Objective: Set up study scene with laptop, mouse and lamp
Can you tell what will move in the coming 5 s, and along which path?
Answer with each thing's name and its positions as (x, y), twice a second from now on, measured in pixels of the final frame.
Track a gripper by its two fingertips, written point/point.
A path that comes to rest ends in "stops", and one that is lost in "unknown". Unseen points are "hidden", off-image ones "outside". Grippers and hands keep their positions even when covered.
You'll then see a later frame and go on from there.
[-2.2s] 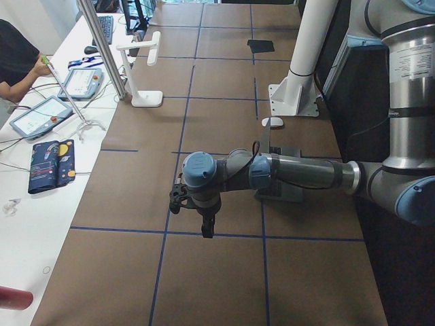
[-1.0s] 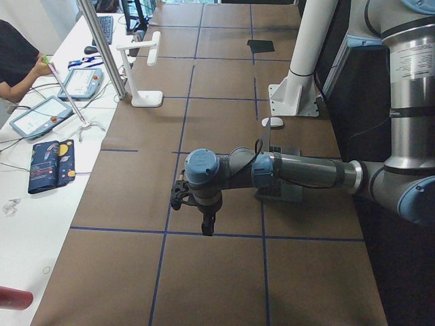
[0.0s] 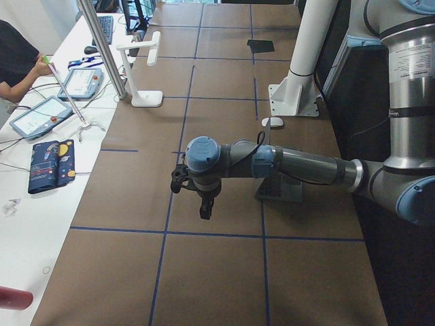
robot's left gripper: (209, 215)/(214, 191) (217, 187)/(220, 164) (239, 153)/(232, 133) (259, 138)/(248, 121) (266, 132)/(251, 119) (272, 131)/(255, 120) (276, 136)/(258, 127) (279, 140)/(259, 134) (278, 143)/(258, 138) (281, 145)/(262, 141) (270, 144)/(266, 143)

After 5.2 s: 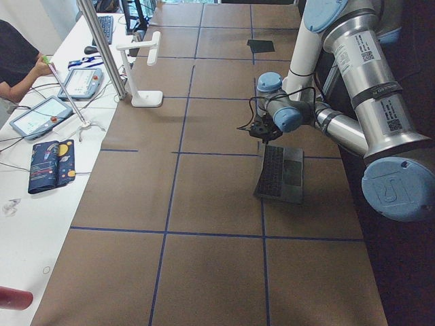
grey laptop: (278, 170) (251, 156) (225, 141) (206, 126) (206, 111) (205, 105) stops
robot's left gripper: (267, 143)/(264, 142) (244, 136)/(242, 135) (215, 118)/(214, 118) (198, 92)/(197, 91) (197, 77)/(196, 77) (197, 75)/(196, 75) (193, 76)/(192, 76) (192, 77)/(191, 77) (192, 78)/(191, 78) (189, 79)/(184, 77) (187, 75)/(174, 71)

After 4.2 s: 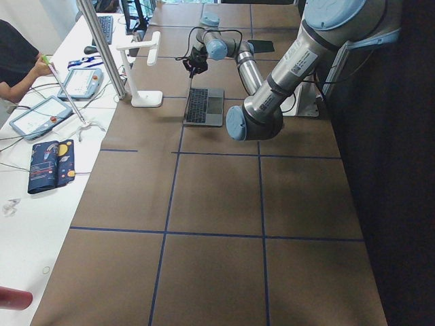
robot's left gripper: (191, 78)/(190, 78) (187, 78)/(181, 76) (188, 73)/(172, 67) (197, 71)/(180, 64) (205, 75)/(189, 67) (213, 82)/(198, 72) (218, 83)/(204, 73) (221, 83)/(207, 73) (221, 84)/(207, 73) (224, 82)/(210, 71) (240, 89)/(229, 76)
robot's right gripper: (225, 3)/outside (225, 3)/outside (226, 3)/outside (225, 6)/(224, 3) (230, 22)/(232, 19) (238, 36)/(242, 31) (248, 43)/(251, 37) (252, 44)/(254, 40) (253, 43)/(253, 42) (245, 45)/(245, 45) (231, 52)/(231, 52)

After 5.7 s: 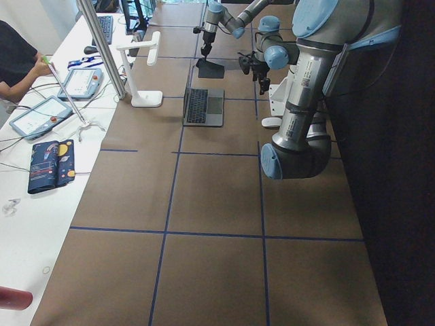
robot's left gripper: (261, 94)/(254, 81) (269, 101)/(265, 89) (272, 106)/(270, 95) (268, 111)/(271, 100) (268, 121)/(269, 109) (272, 127)/(270, 115) (272, 127)/(270, 115) (273, 128)/(271, 116) (274, 129)/(272, 117) (275, 128)/(274, 117) (273, 125)/(272, 117)
robot's right gripper: (205, 62)/(205, 62) (198, 64)/(198, 64) (196, 64)/(199, 63) (197, 60)/(202, 58) (201, 56)/(206, 55) (201, 54)/(207, 53) (203, 53)/(208, 51) stops

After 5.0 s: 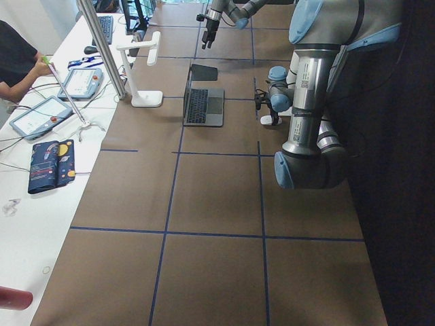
white computer mouse: (271, 120) (261, 107) (250, 95) (237, 83) (225, 72) (217, 68) (211, 67) (206, 67) (204, 69) stops
robot's left gripper: (273, 125)/(272, 117) (261, 111)/(261, 102) (250, 99)/(251, 91) (237, 88)/(239, 80) (227, 78)/(228, 70) (215, 70)/(217, 63) (211, 70)/(212, 62) (206, 73)/(207, 66) (204, 75)/(205, 68) (204, 74)/(205, 66) (203, 69)/(205, 57)
robot's right gripper: (204, 50)/(209, 49) (203, 46)/(209, 45) (202, 42)/(208, 41) (204, 37)/(208, 35) (206, 33)/(210, 30) stops

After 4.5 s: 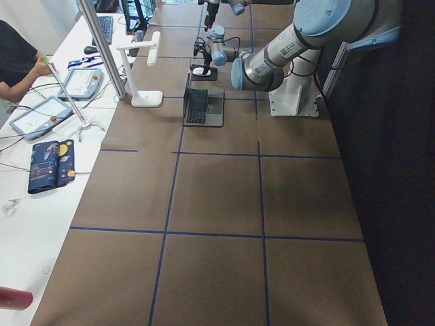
robot's left gripper: (204, 74)/(205, 65) (203, 68)/(205, 57) (203, 61)/(204, 49) (205, 64)/(207, 53) (205, 76)/(210, 64) (199, 94)/(205, 82) (183, 123)/(194, 110) (168, 152)/(181, 138) (171, 207)/(181, 185) (201, 235)/(204, 209) (206, 233)/(208, 208)
robot's right gripper: (207, 32)/(211, 29) (206, 31)/(211, 28) (206, 28)/(210, 25) (206, 23)/(210, 21) (206, 21)/(210, 19) (211, 16)/(214, 14) (216, 14)/(217, 10) (216, 2)/outside outside (216, 0)/outside (217, 2)/outside

